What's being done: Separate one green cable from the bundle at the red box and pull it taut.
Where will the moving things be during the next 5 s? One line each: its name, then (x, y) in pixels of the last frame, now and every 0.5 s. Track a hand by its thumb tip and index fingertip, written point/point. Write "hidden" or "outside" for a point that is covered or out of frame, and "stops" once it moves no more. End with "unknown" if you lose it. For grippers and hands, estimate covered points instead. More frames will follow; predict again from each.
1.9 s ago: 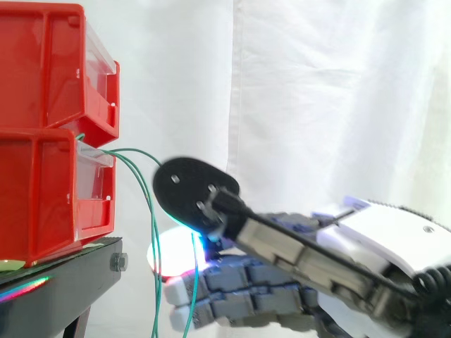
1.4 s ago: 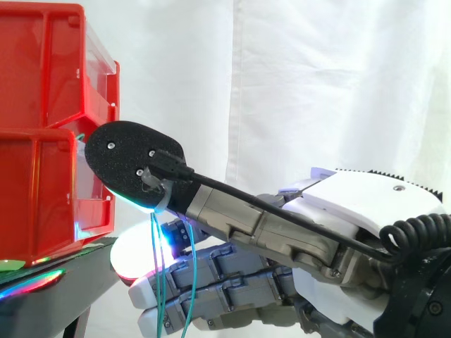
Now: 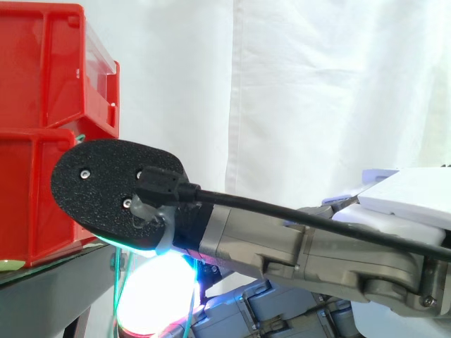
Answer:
green cable: (189, 218) (208, 209) (227, 200) (251, 195) (242, 214) (264, 174) (271, 158) (277, 143) (282, 130) (280, 126) (279, 123)
five-fingered robot hand: (70, 201)/(135, 313) (135, 176)/(145, 325) (199, 151)/(155, 337) (265, 176)/(220, 337) (252, 204)/(243, 335) (258, 171)/(261, 299) (271, 144)/(275, 270) (283, 117)/(288, 241) (295, 95)/(301, 216) (302, 93)/(310, 207) (310, 91)/(319, 198)

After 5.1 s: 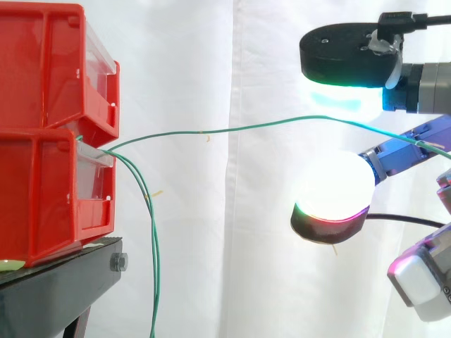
green cable: (279, 123) (274, 103) (275, 122) (276, 178) (277, 165) (277, 122) (273, 103) (274, 112) (276, 125) (279, 146) (279, 142)
five-fingered robot hand: (311, 90)/(321, 196) (316, 60)/(330, 162) (315, 79)/(339, 178) (319, 151)/(365, 238) (305, 150)/(355, 237) (291, 126)/(340, 210) (286, 77)/(328, 168) (293, 78)/(327, 166) (298, 85)/(326, 165) (300, 113)/(324, 165) (305, 130)/(325, 167)

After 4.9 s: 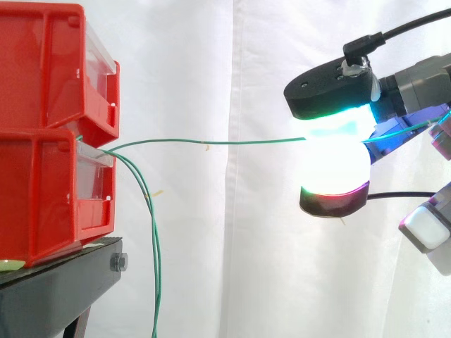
green cable: (279, 141) (279, 147) (279, 151) (279, 151) (279, 150) (282, 146) stops
five-fingered robot hand: (304, 127)/(324, 166) (306, 138)/(329, 171) (307, 145)/(332, 174) stops

